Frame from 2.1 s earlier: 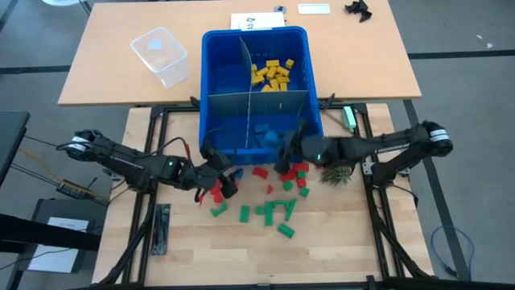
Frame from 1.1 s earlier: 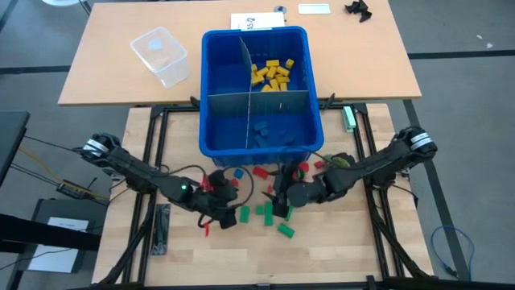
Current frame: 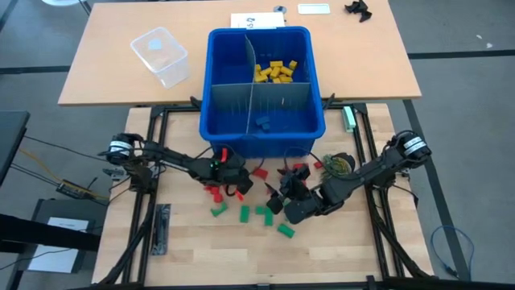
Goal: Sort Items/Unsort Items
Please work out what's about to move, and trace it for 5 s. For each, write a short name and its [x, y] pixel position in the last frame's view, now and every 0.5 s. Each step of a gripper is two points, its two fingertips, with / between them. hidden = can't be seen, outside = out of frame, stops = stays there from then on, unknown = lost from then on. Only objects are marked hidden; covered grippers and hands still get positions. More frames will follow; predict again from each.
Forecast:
blue cube block: hidden hidden hidden hidden hidden [275, 115] [272, 119] [268, 124] stops
robot's left gripper: [237, 164]/[245, 173] [238, 170]/[246, 178] [240, 173]/[245, 178] [251, 183]/[254, 190] [276, 163]/[278, 171] [276, 116]/[279, 124] [266, 113]/[273, 132] [241, 144]/[245, 162] [228, 171]/[233, 186] [227, 175]/[231, 187] [229, 183]/[231, 195]
robot's right gripper: [266, 183]/[277, 170] [267, 186]/[278, 173] [267, 187]/[279, 174] [272, 192]/[283, 178] [275, 192]/[286, 178] [275, 192]/[286, 178] [276, 193]/[286, 179] [277, 203]/[284, 187] [272, 207]/[273, 190] [267, 198]/[270, 181] [267, 199]/[271, 183]

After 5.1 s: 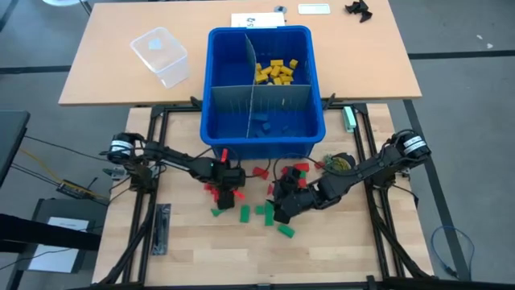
red arch block: hidden hidden [245, 149] [240, 117] [234, 77] [232, 72] [234, 78] [239, 85] [234, 69] [234, 69] hidden
robot's left gripper: [230, 184]/[231, 195] [236, 190]/[236, 192] [244, 164]/[244, 167] [241, 81]/[243, 83] [231, 65]/[233, 67] [226, 61]/[227, 63] [234, 83]/[236, 85] [238, 88]/[240, 89] [231, 66]/[232, 67] [230, 68]/[235, 72] [215, 74]/[222, 83]
robot's right gripper: [268, 200]/[272, 183] [271, 206]/[275, 189] [268, 208]/[273, 191] [265, 203]/[271, 187] [264, 199]/[270, 183] [264, 200]/[270, 184] [263, 190]/[267, 173] [260, 145]/[267, 129] [261, 157]/[265, 141] stops

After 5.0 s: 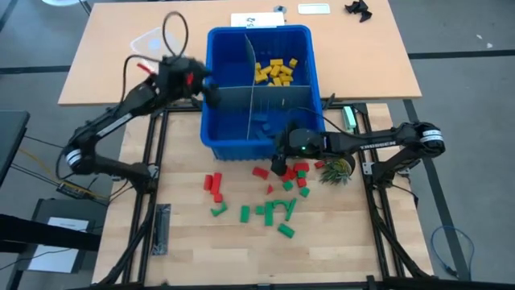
red cylinder block: [208, 182] hidden hidden hidden hidden hidden hidden [225, 143] [228, 88] [227, 72] [223, 79]
robot's left gripper: [215, 74]/[222, 83] [201, 133]/[208, 141] [201, 165]/[208, 171] [203, 175]/[211, 181] [203, 182]/[209, 187] [204, 183]/[207, 189] [213, 173]/[216, 181] [231, 134]/[234, 142] [229, 83]/[235, 88] [225, 61]/[232, 65] [221, 54]/[232, 60]
robot's right gripper: [262, 154]/[267, 138] [264, 173]/[269, 156] [256, 183]/[261, 167] [250, 182]/[256, 167] [250, 184]/[256, 169] [251, 185]/[256, 169] [251, 184]/[257, 168] [248, 187]/[254, 172] stops

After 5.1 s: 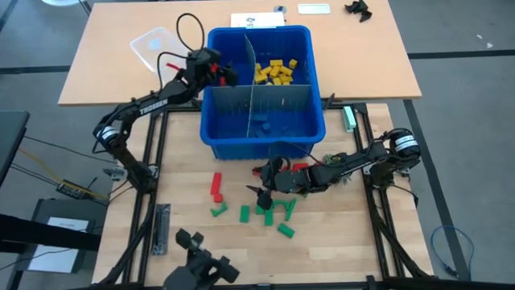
red cylinder block: [222, 81] [232, 79] [243, 77] [249, 76] stops
red cube block: [215, 190] [215, 190] [215, 190] [215, 190] hidden hidden hidden hidden hidden hidden [227, 195]
robot's left gripper: [222, 55]/[233, 61] [214, 85]/[224, 94] [217, 143]/[222, 154] [221, 167]/[225, 179] [225, 169]/[229, 181] [228, 171]/[233, 183] [230, 171]/[235, 183] [231, 172]/[235, 183] [208, 174]/[216, 181] [211, 175]/[219, 180] [215, 177]/[224, 183]
robot's right gripper: [247, 186]/[252, 171] [248, 191]/[253, 175] [248, 197]/[250, 180] [273, 209]/[269, 192] [271, 200]/[268, 185] [270, 197]/[267, 188] [270, 191]/[270, 190] [269, 195]/[269, 195] [267, 195]/[268, 190] stops

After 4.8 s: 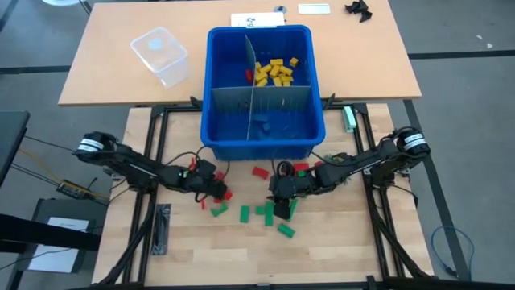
red rectangular block: [218, 178] [219, 180] [218, 184] [232, 180] [234, 142] [233, 96] [233, 60] hidden hidden hidden hidden
robot's left gripper: [215, 176]/[224, 182] [214, 178]/[220, 184] [215, 184]/[218, 190] [233, 182]/[234, 190] [239, 123]/[242, 131] [233, 69]/[238, 76] [231, 56]/[236, 61] [229, 58]/[236, 64] [228, 53]/[235, 60] [229, 60]/[236, 70] [227, 98]/[233, 109]

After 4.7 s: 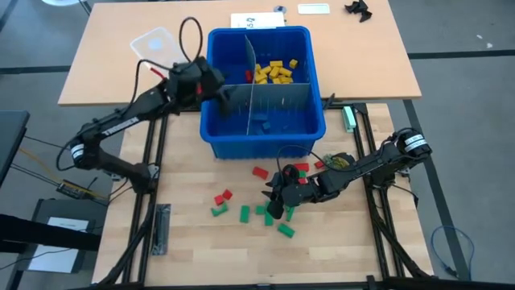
robot's left gripper: [232, 75]/[238, 86] [223, 116]/[228, 127] [219, 160]/[220, 172] [220, 173]/[220, 184] [221, 180]/[220, 191] [221, 180]/[221, 191] [219, 187]/[219, 197] [219, 196]/[220, 206] [222, 197]/[224, 206] [225, 198]/[225, 205] [234, 189]/[233, 197]
robot's right gripper: [262, 192]/[266, 185] [263, 193]/[266, 185] [262, 194]/[265, 187] [262, 195]/[265, 187] [263, 195]/[265, 188] [262, 195]/[265, 187] [262, 198]/[266, 186] [263, 201]/[267, 189] stops

